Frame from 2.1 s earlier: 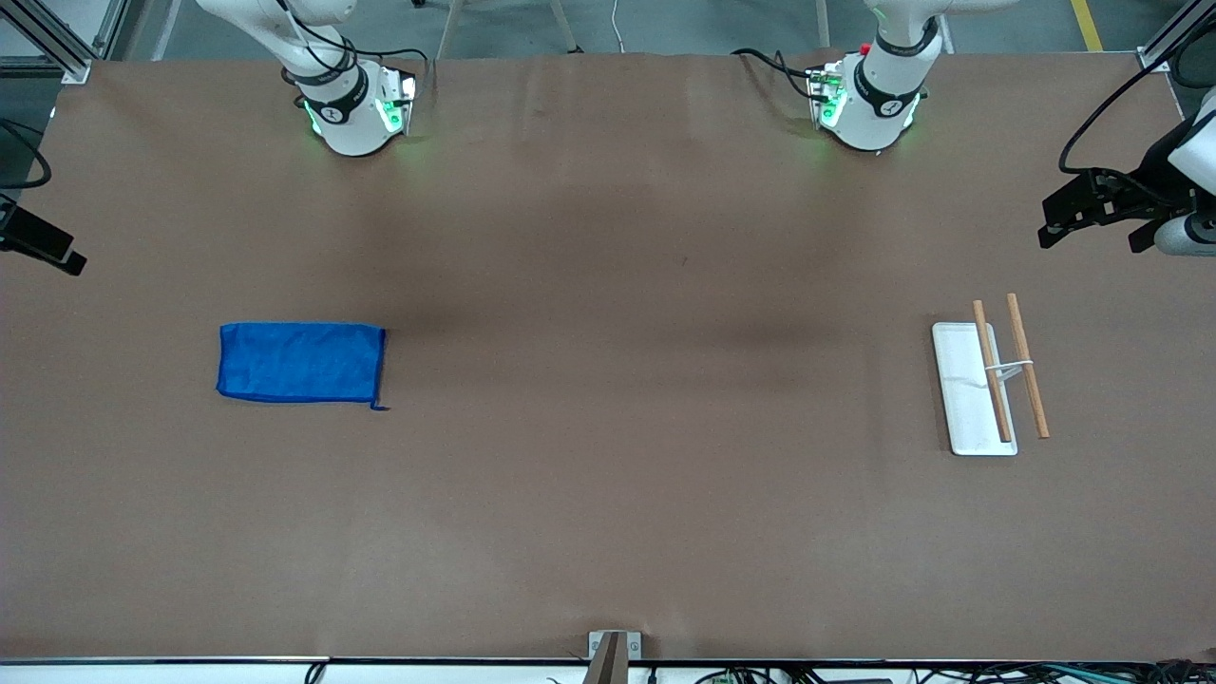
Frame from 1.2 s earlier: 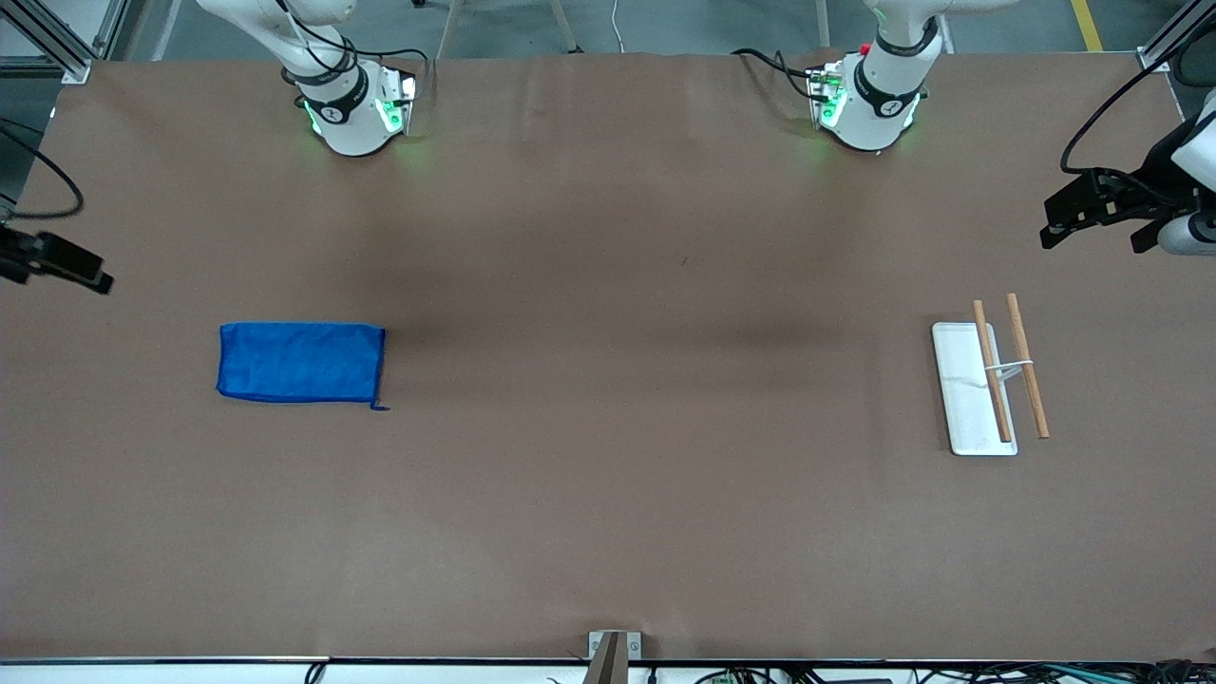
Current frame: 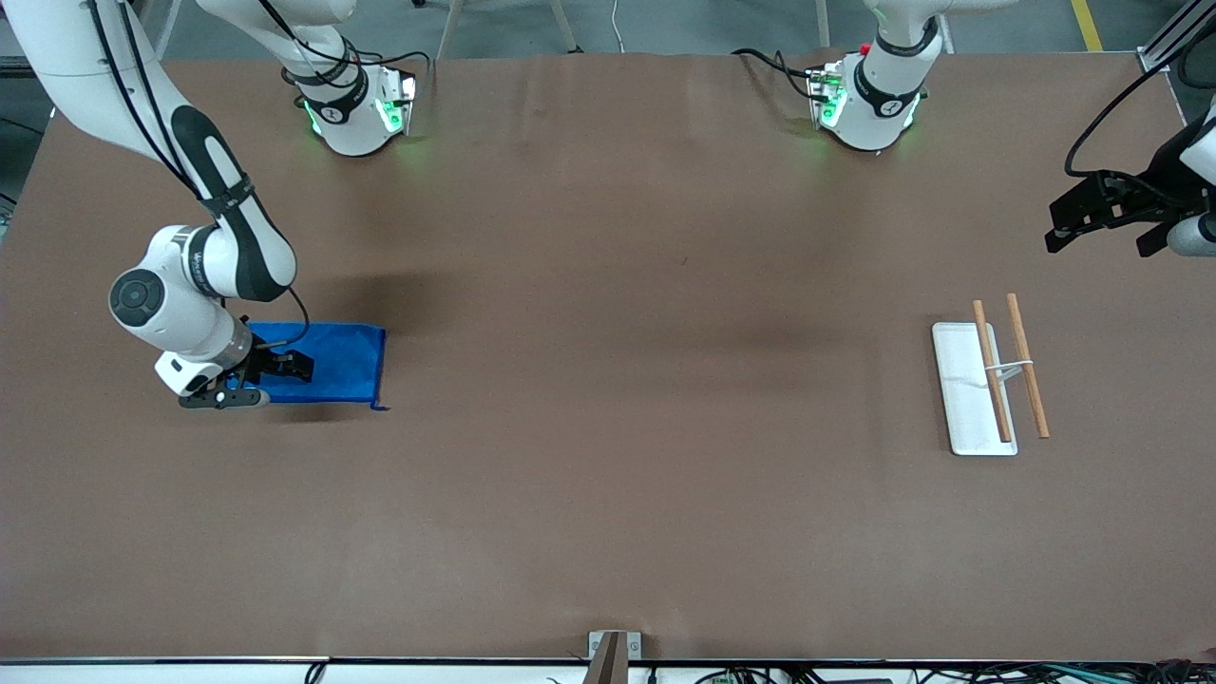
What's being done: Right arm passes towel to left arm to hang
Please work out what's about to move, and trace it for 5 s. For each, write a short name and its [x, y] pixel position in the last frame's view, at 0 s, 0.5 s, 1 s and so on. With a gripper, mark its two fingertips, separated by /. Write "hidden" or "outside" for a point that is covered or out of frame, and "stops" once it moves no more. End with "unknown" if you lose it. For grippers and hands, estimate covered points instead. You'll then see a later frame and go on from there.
blue towel: [302, 363] [302, 363] [302, 365] [305, 367] [327, 369] [449, 349] [636, 303] [750, 248] [808, 194] stops
robot's left gripper: [1052, 246]/[1136, 250] [1051, 246]/[1134, 250] [1049, 246]/[1133, 250] [1044, 245]/[1127, 250] [1031, 246]/[1112, 253] [993, 242]/[1070, 254] [924, 225]/[983, 245] [857, 216]/[893, 251] [847, 214]/[853, 252] [864, 197]/[853, 231] [841, 188]/[829, 219]
robot's right gripper: [256, 379]/[304, 376] [268, 373]/[314, 370] [281, 374]/[304, 372] [284, 372]/[291, 372] [261, 371]/[270, 370] [446, 344]/[454, 343] [625, 306]/[632, 304] [756, 233]/[761, 231] [803, 188]/[807, 184] [810, 179]/[815, 175] [811, 180]/[815, 176]

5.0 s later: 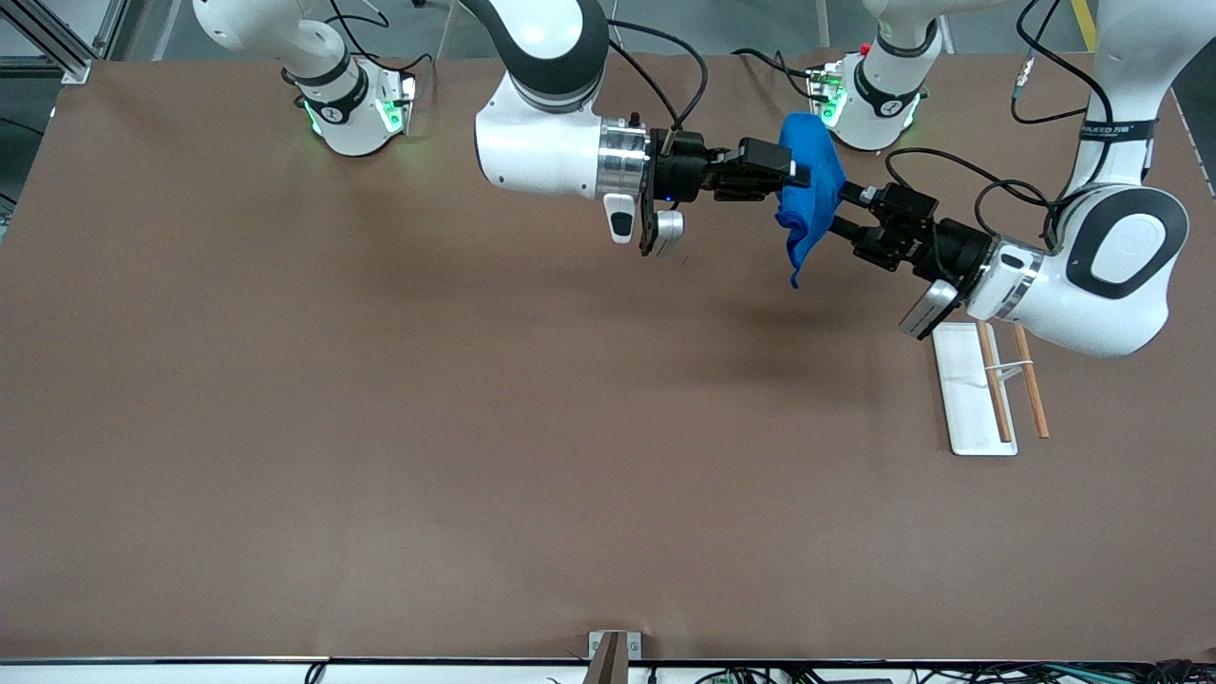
blue towel: [809, 186] [808, 184] [813, 186] [817, 200] [856, 246] [892, 302] [944, 351] [1019, 372] [1028, 366] [1019, 365] [992, 371]
robot's left gripper: [840, 188]/[829, 219] [830, 186]/[822, 207] [835, 193]/[835, 194] [849, 198]/[848, 199] [875, 217]/[875, 218] [923, 262]/[924, 262] [993, 322]/[994, 322] [1082, 343]/[1083, 343] [1115, 326]/[1115, 326] [1104, 328]/[1107, 330] [1126, 334]/[1157, 353]
robot's right gripper: [811, 180]/[815, 176] [812, 178]/[817, 174] [812, 179]/[817, 175] [807, 186]/[814, 181] [714, 284]/[750, 254] [562, 398]/[610, 374] [428, 450]/[481, 435] [289, 445]/[348, 438] [153, 388]/[221, 393] [29, 307]/[98, 316] outside/[66, 230]

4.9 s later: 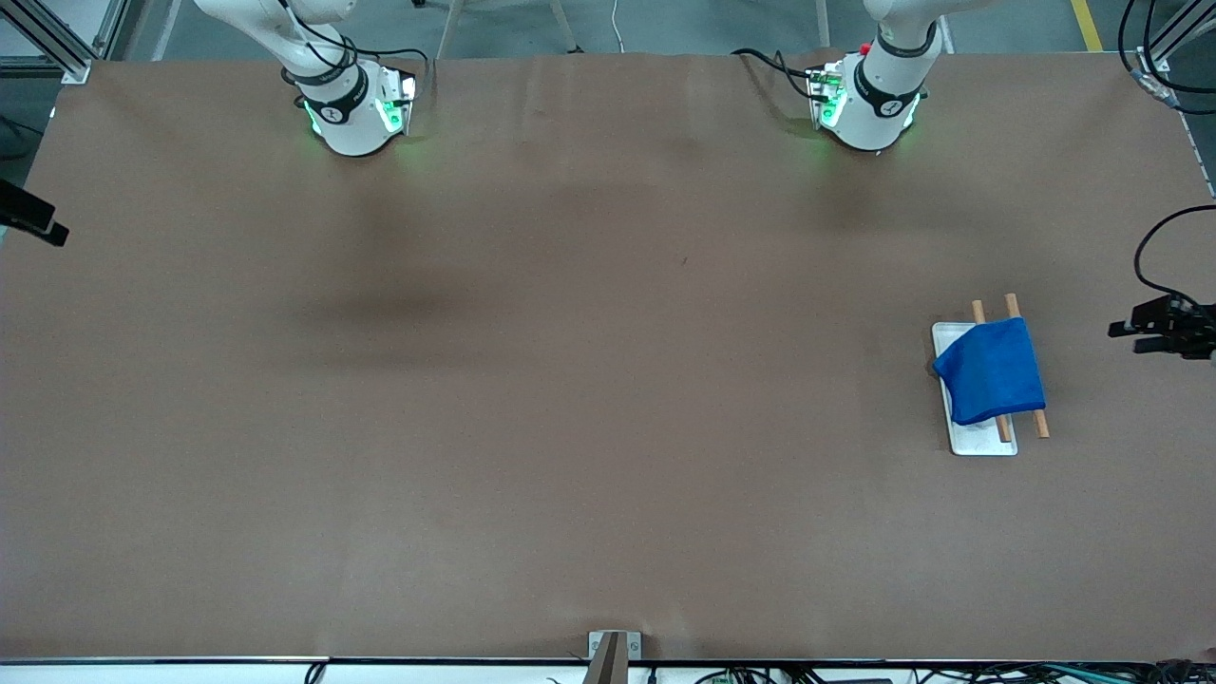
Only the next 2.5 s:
robot's left gripper: [1113, 332]/[1136, 347] [1142, 347]/[1201, 368] [1088, 325]/[1166, 339] [1066, 252]/[1151, 267] [1048, 206]/[1133, 217] [1042, 215]/[1126, 220]

